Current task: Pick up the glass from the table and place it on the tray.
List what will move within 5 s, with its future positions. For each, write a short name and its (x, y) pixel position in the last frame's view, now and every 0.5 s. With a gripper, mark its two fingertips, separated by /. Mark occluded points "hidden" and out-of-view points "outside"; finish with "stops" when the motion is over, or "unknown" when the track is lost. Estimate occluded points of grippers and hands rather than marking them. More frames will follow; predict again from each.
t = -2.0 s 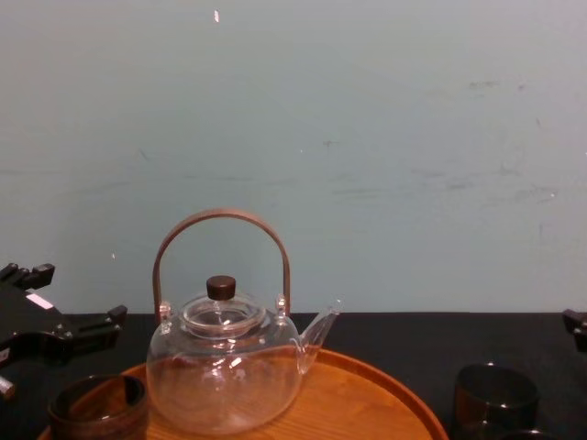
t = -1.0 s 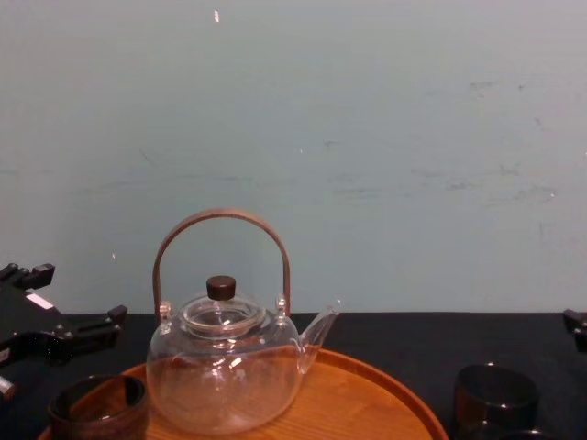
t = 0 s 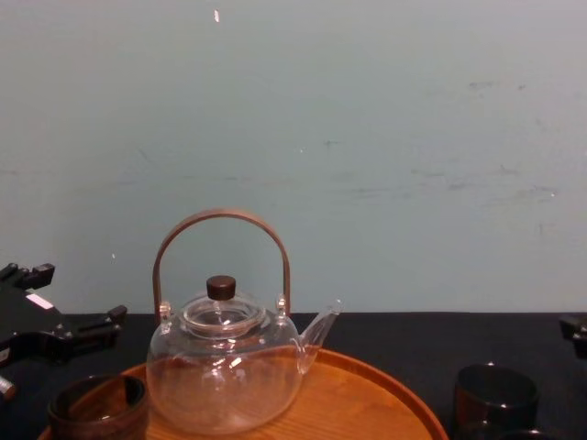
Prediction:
right gripper: (564, 326)/(585, 300) (579, 346)/(585, 314) outside outside outside outside outside outside outside outside outside

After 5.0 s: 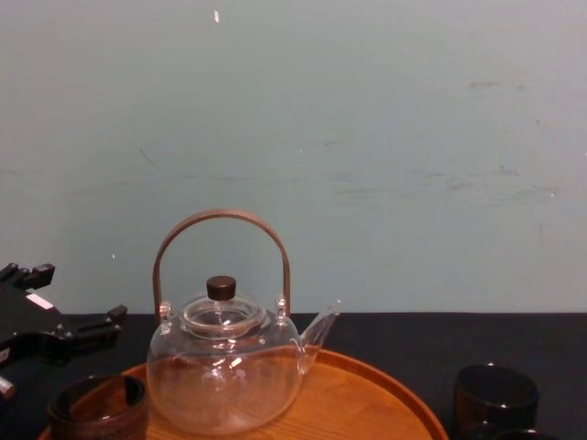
dark tinted glass: (526, 435) (526, 435) (531, 433) (531, 425) (483, 414) (424, 415) (367, 420) (338, 425) (333, 430) (330, 433) (328, 436)
right gripper: outside outside outside (509, 438)/(543, 409) (453, 438)/(489, 389) (395, 438)/(431, 391) (340, 438)/(376, 399) (312, 438)/(348, 411) (309, 438)/(345, 421) (309, 438)/(346, 425) (309, 438)/(349, 426)

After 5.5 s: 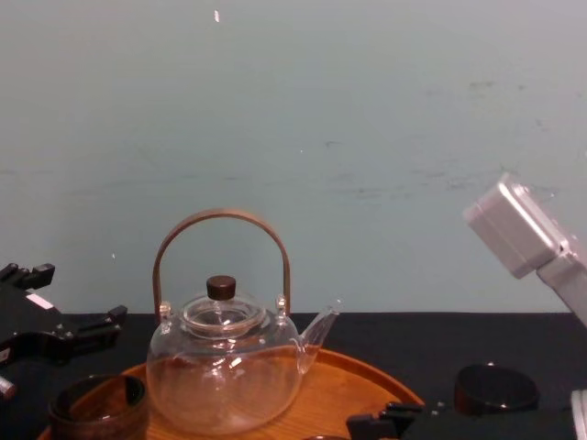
right gripper: (309, 438)/(351, 427) (309, 438)/(351, 427) (340, 438)/(381, 425) (410, 438)/(449, 405) (441, 438)/(479, 411) (473, 438)/(510, 417) (504, 438)/(541, 423) (497, 434)/(533, 407) (489, 428)/(525, 390) (480, 422)/(517, 378) (471, 421)/(509, 377)

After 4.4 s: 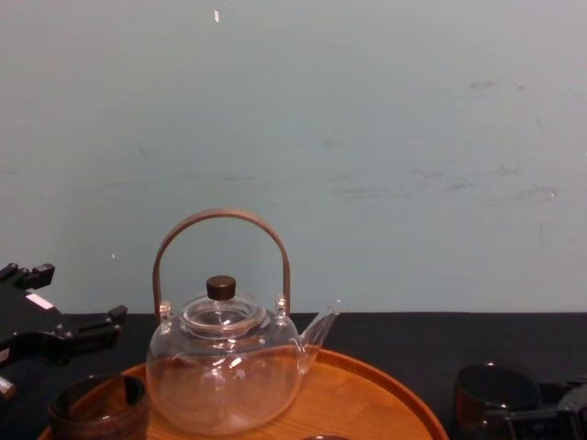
dark tinted glass: (495, 406) (495, 406) (495, 406) (495, 406) (496, 405) (493, 393) (473, 356) (431, 340) (390, 340) (371, 361) (369, 380)
right gripper: (482, 423)/(519, 378) (472, 422)/(510, 378) (463, 418)/(503, 377) (460, 417)/(500, 377) (463, 416)/(499, 379) (465, 398)/(506, 368) (448, 357)/(490, 327) (406, 342)/(447, 310) (364, 344)/(405, 308) (347, 368)/(386, 328) (346, 387)/(384, 347)

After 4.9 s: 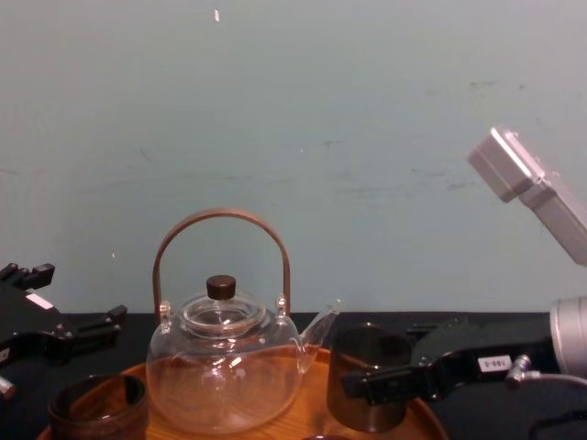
dark tinted glass: (369, 377) (371, 391) (371, 397) (371, 401) stops
right gripper: (346, 384)/(383, 344) (346, 400)/(384, 360) (347, 407)/(385, 367) (347, 412)/(387, 370) (347, 412)/(388, 368) (362, 410)/(403, 366) (408, 405)/(448, 361) (466, 386)/(507, 344) (502, 349)/(551, 315) (505, 321)/(566, 294) (506, 324)/(567, 298)

